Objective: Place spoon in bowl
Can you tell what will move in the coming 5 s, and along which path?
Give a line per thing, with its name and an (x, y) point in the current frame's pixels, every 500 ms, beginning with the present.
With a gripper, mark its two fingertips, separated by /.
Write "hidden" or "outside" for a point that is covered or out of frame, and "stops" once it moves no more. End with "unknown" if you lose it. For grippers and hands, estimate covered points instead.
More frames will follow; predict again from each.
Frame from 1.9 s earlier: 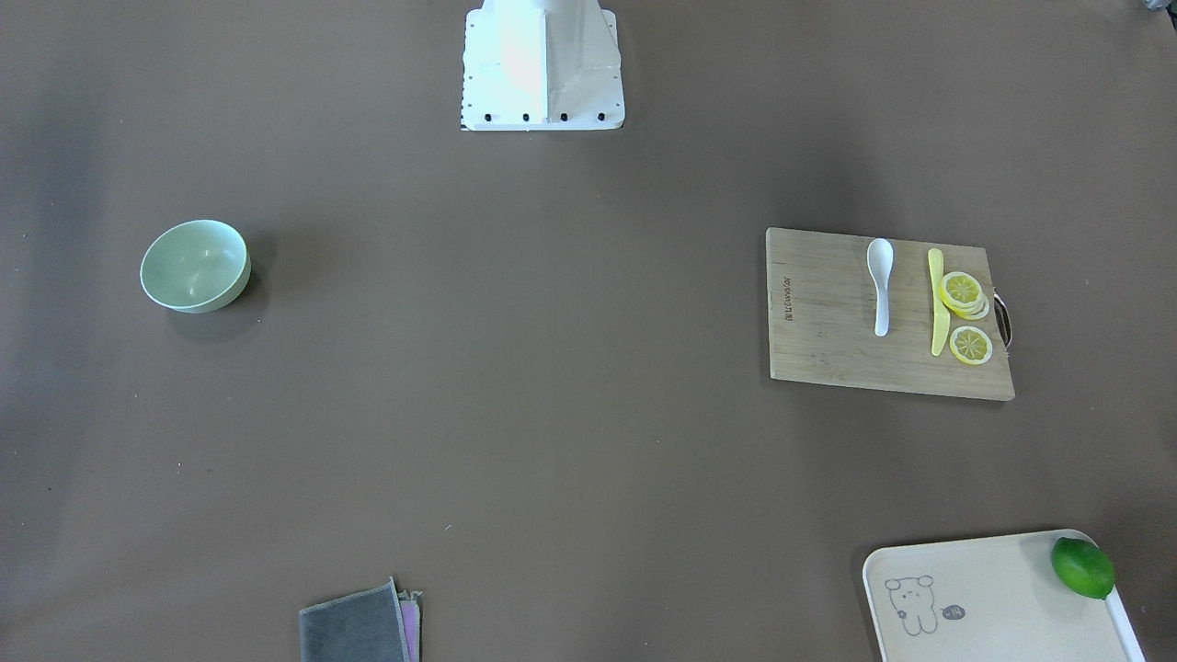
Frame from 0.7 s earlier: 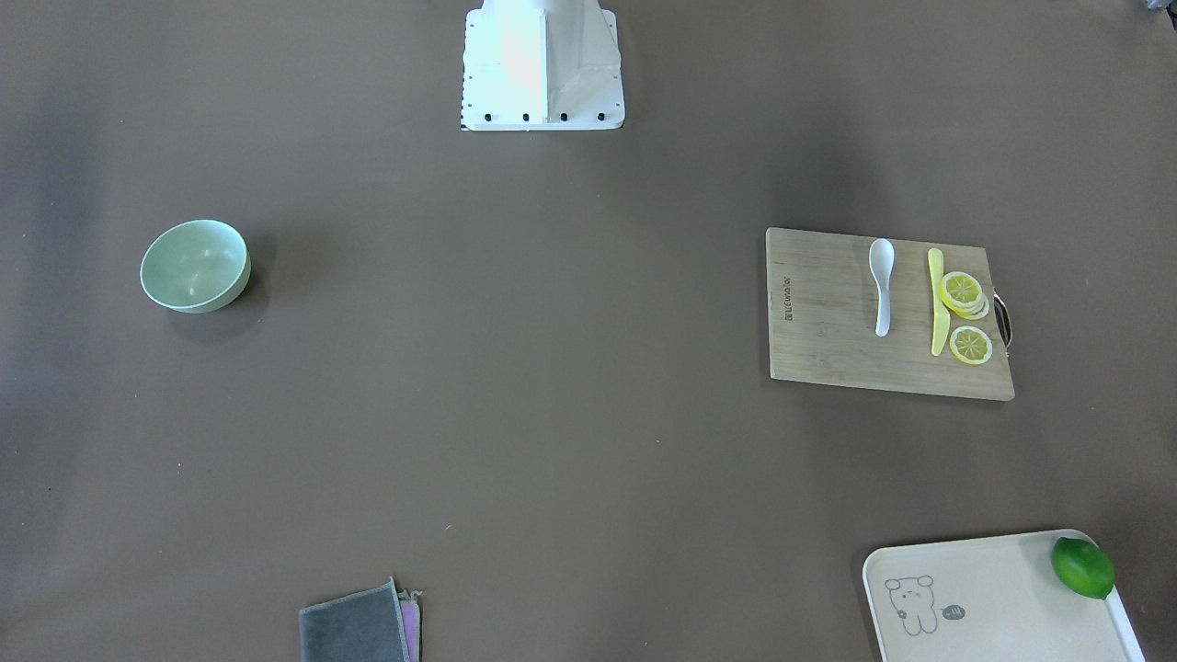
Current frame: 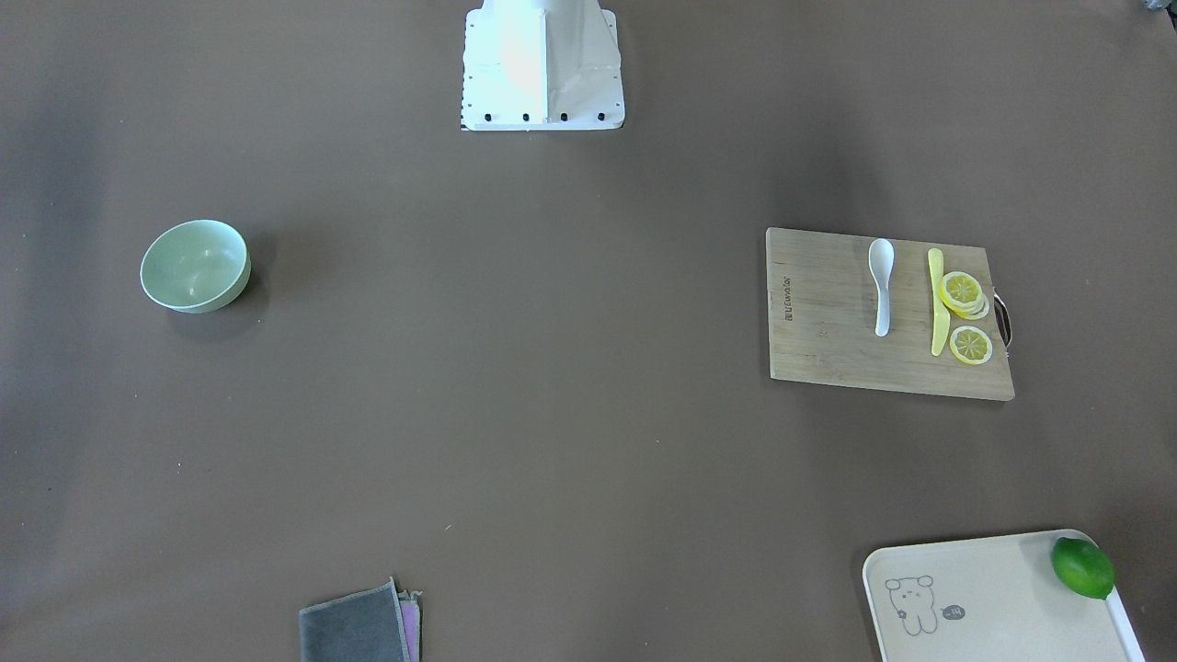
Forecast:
pale green bowl: (195, 267) (195, 267) (195, 267) (195, 267) (195, 267) (197, 267) (201, 269) (204, 270) (251, 268) (335, 265) (418, 262)
robot's left gripper: outside outside outside outside/(1139, 256) (1114, 294)/(1044, 274) (1097, 296)/(1028, 275) (1082, 296)/(1014, 275) (1081, 297)/(1014, 275) (1065, 303)/(997, 281) (929, 324)/(864, 303) (912, 337)/(847, 317)
robot's right gripper: outside outside outside outside (119, 263)/(47, 286) (165, 283)/(101, 305) (171, 292)/(125, 309) (164, 298)/(161, 299) (212, 272)/(210, 273) (325, 285)/(322, 286) (429, 280)/(426, 281)

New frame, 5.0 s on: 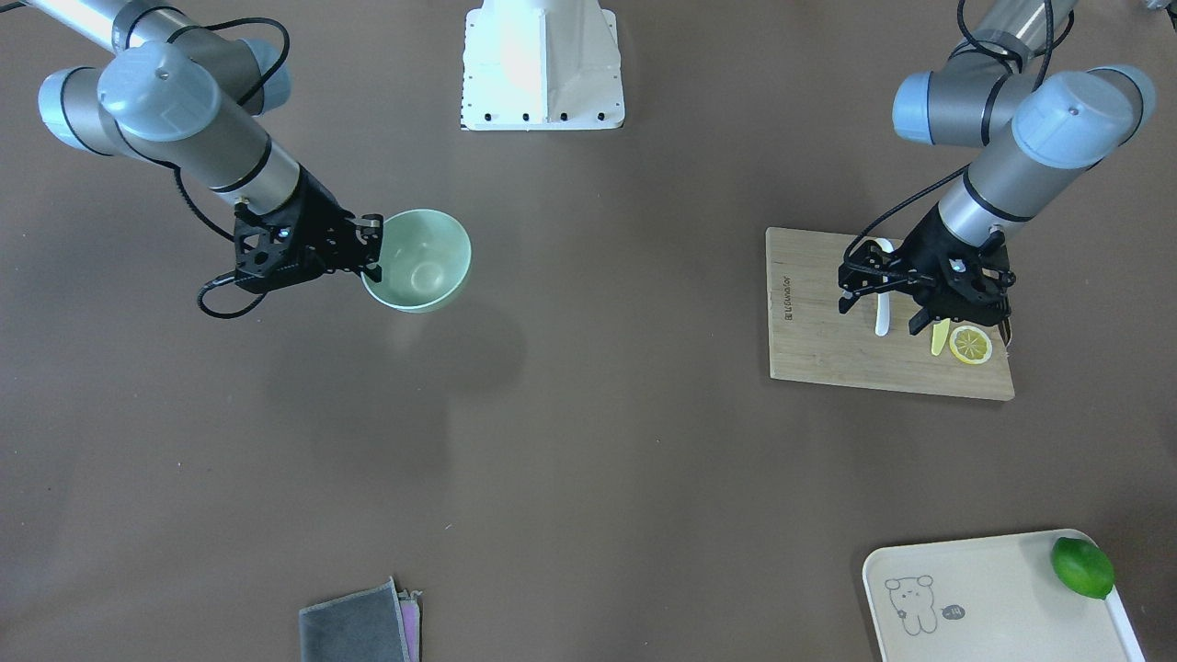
pale green bowl: (416, 261) (466, 278) (515, 296) (554, 311) stops
white spoon: (881, 283) (881, 283) (881, 283) (881, 283) (881, 283) (881, 283) (881, 283) (881, 283) (881, 283) (832, 283) (763, 283)
robot's left gripper: (911, 336)/(846, 316) (921, 351)/(857, 331) (924, 353)/(860, 333) (925, 354)/(862, 334) (934, 343)/(872, 327) (918, 329)/(858, 317) (920, 310)/(868, 299) (907, 308)/(861, 298) (884, 307)/(873, 304) (877, 302)/(866, 300) (815, 308)/(803, 306)
robot's right gripper: (425, 279)/(422, 280) (475, 300)/(472, 300) (505, 318)/(502, 319) (515, 333)/(512, 333) (544, 320)/(503, 329) (552, 307)/(485, 324) (542, 313)/(473, 331) (535, 316)/(466, 334) (496, 318)/(427, 336) (255, 342)/(180, 360) (18, 334)/outside

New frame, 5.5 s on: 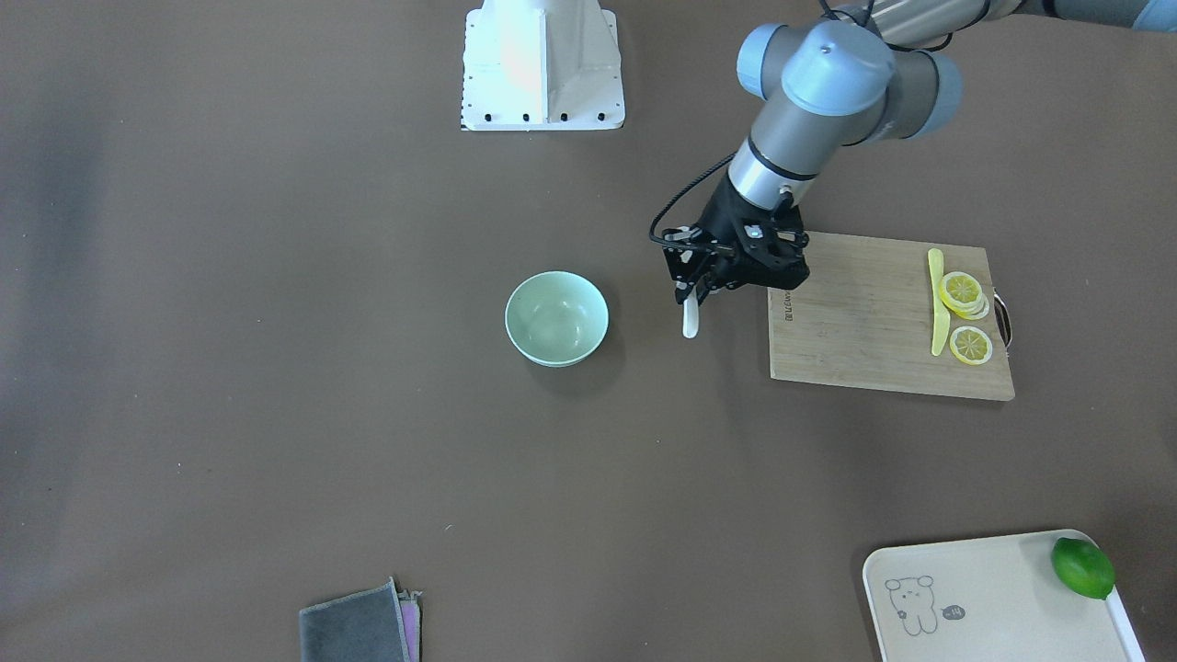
white spoon: (690, 283) (639, 300) (588, 317) (561, 334) (559, 348) stops
robot's left gripper: (694, 304)/(682, 302) (605, 334)/(593, 332) (575, 350)/(564, 348) (576, 334)/(537, 328) (675, 318)/(599, 308) (973, 338)/(883, 324) outside outside outside outside outside

